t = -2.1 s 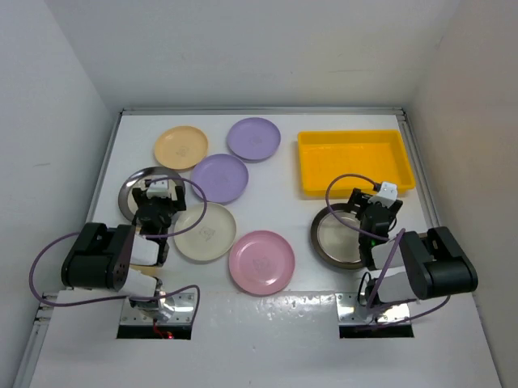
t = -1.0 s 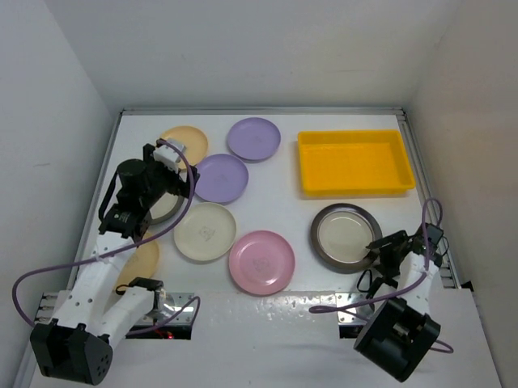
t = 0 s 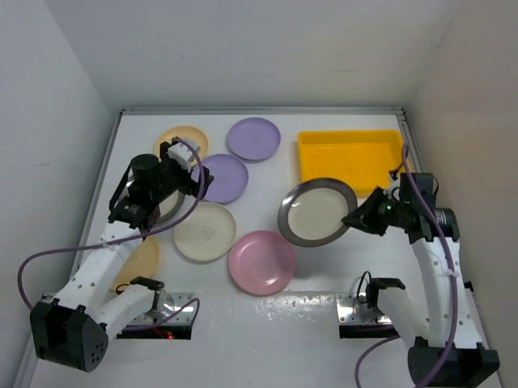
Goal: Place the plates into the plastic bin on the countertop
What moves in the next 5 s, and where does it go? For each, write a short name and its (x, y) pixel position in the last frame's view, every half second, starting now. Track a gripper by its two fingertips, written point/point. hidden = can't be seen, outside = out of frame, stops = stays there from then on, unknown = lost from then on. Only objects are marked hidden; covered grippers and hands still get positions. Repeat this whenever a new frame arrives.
metal-rimmed plate: (317, 212) (349, 157) (348, 163) stops
metal-rimmed plate: (151, 196) (151, 196) (151, 196) (152, 196) (156, 192) (166, 177) (208, 165) (208, 165) (251, 162) (350, 158) (346, 159)
orange plate: (181, 147) (181, 147) (181, 147) (183, 143) (189, 133) stops
robot's left gripper: (188, 159)/(212, 175) (141, 129)/(170, 136) (123, 181)/(145, 178) (118, 190)/(135, 187) (137, 193)/(137, 193) (151, 145)/(151, 145) (194, 139)/(194, 139) (199, 136)/(199, 136) (174, 110)/(196, 123) (155, 119)/(179, 127) (157, 123)/(180, 130)
robot's right gripper: (344, 219)/(344, 219) (371, 165)/(371, 165) (364, 161)/(375, 175) (354, 152)/(372, 163) (348, 143)/(366, 152) (271, 144)/(285, 139) (233, 144)/(245, 137) (233, 157)/(234, 157) (296, 150)/(296, 151) (369, 170)/(369, 170) (360, 160)/(382, 175)

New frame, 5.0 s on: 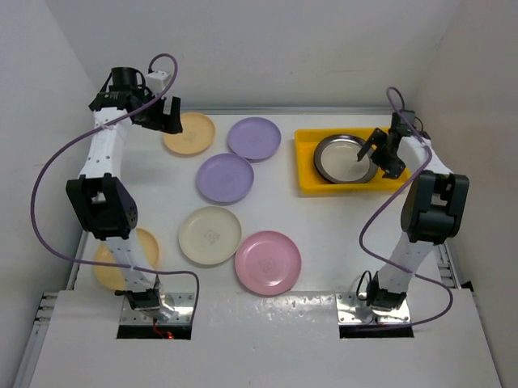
purple plate: (225, 178) (225, 178) (220, 178) (271, 147) (337, 156) (344, 158) (344, 158) (344, 158) (344, 158) hidden hidden
pink plate: (268, 263) (268, 263) (268, 263) (268, 263) (268, 263) (268, 263) (267, 264) (295, 188) (341, 156) stops
cream plate: (210, 235) (210, 235) (210, 235) (205, 246) stops
robot's left gripper: (157, 123)/(180, 130) (160, 147)/(178, 145) (132, 135)/(153, 132) (139, 143)/(159, 139) (140, 147)/(160, 144) (137, 145)/(158, 143) (130, 154)/(154, 154) (126, 157)/(151, 158) (130, 161)/(153, 161) (129, 161)/(152, 161) (125, 171)/(150, 173)
robot's right gripper: (360, 160)/(382, 175) (309, 138)/(327, 144) (249, 170)/(251, 171) (296, 152)/(296, 152) (370, 168)/(370, 168) (335, 157)/(358, 161) (291, 255)/(301, 250) (328, 187)/(328, 187) (369, 164)/(369, 164) (352, 160)/(376, 169) (223, 227)/(239, 216)

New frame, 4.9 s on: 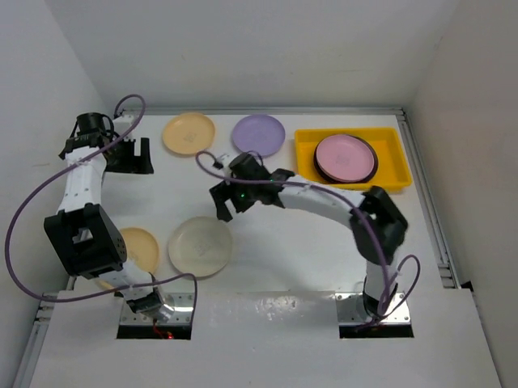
cream plate: (200, 247) (217, 238) (315, 168) (349, 155) stops
orange plate: (126, 259) (126, 259) (126, 259) (127, 258) (128, 257) (161, 205) (228, 164) (279, 142) (342, 149) (347, 154) (348, 154)
robot's left gripper: (127, 169)/(152, 170) (121, 175)/(146, 176) (123, 179)/(147, 179) (99, 199)/(124, 199) (96, 250)/(112, 248) (133, 204)/(133, 204) (197, 157)/(197, 157) (187, 149)/(207, 159) (155, 154)/(177, 158) (153, 155)/(174, 159) (145, 157)/(167, 160)
robot's right gripper: (222, 214)/(240, 201) (236, 224)/(236, 224) (357, 141)/(357, 141) (374, 161)/(380, 164) (356, 164)/(379, 173) (269, 167)/(290, 160) (246, 165)/(258, 161) (291, 151)/(291, 151) (374, 157)/(374, 157) (363, 167)/(376, 175) (313, 127)/(316, 128)

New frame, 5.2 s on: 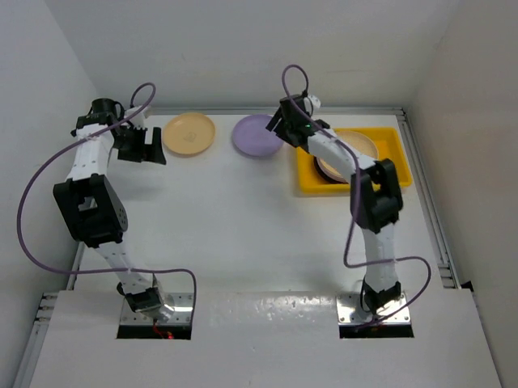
purple plate: (258, 136) (255, 133) (250, 133) (281, 113) (333, 120) (349, 147) (349, 153) stops
orange plate: (189, 133) (189, 133) (189, 133) (189, 133) (189, 133) (189, 133) (192, 136) (206, 143) (230, 155) (244, 167) (286, 140)
robot's left gripper: (142, 160)/(164, 162) (136, 165)/(158, 164) (128, 166)/(150, 163) (128, 166)/(150, 164) (144, 154)/(166, 157) (161, 149)/(182, 151) (158, 143)/(180, 141) (181, 143)/(181, 143) (214, 135)/(214, 135) (220, 148)/(220, 148) (193, 134)/(211, 142)
robot's right gripper: (273, 126)/(288, 135) (268, 140)/(273, 149) (265, 146)/(265, 146) (292, 127)/(292, 127) (380, 145)/(380, 145) (370, 159)/(375, 163) (361, 151)/(385, 161) (330, 131)/(355, 133) (258, 160)/(276, 155) (266, 171)/(268, 171) (322, 145)/(322, 145)

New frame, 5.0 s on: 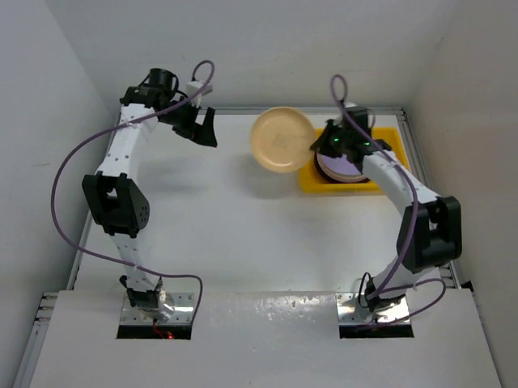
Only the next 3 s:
orange plate: (282, 140) (349, 150) stops
robot's left gripper: (197, 135)/(215, 144) (166, 143)/(186, 146) (168, 146)/(187, 149) (165, 147)/(184, 150) (164, 188)/(184, 193) (162, 207)/(183, 213) unknown
robot's right gripper: (313, 147)/(313, 147) (378, 164)/(378, 165) (377, 165)/(379, 167) (383, 149)/(405, 168) (370, 233)/(386, 257) (366, 233)/(383, 257) unknown

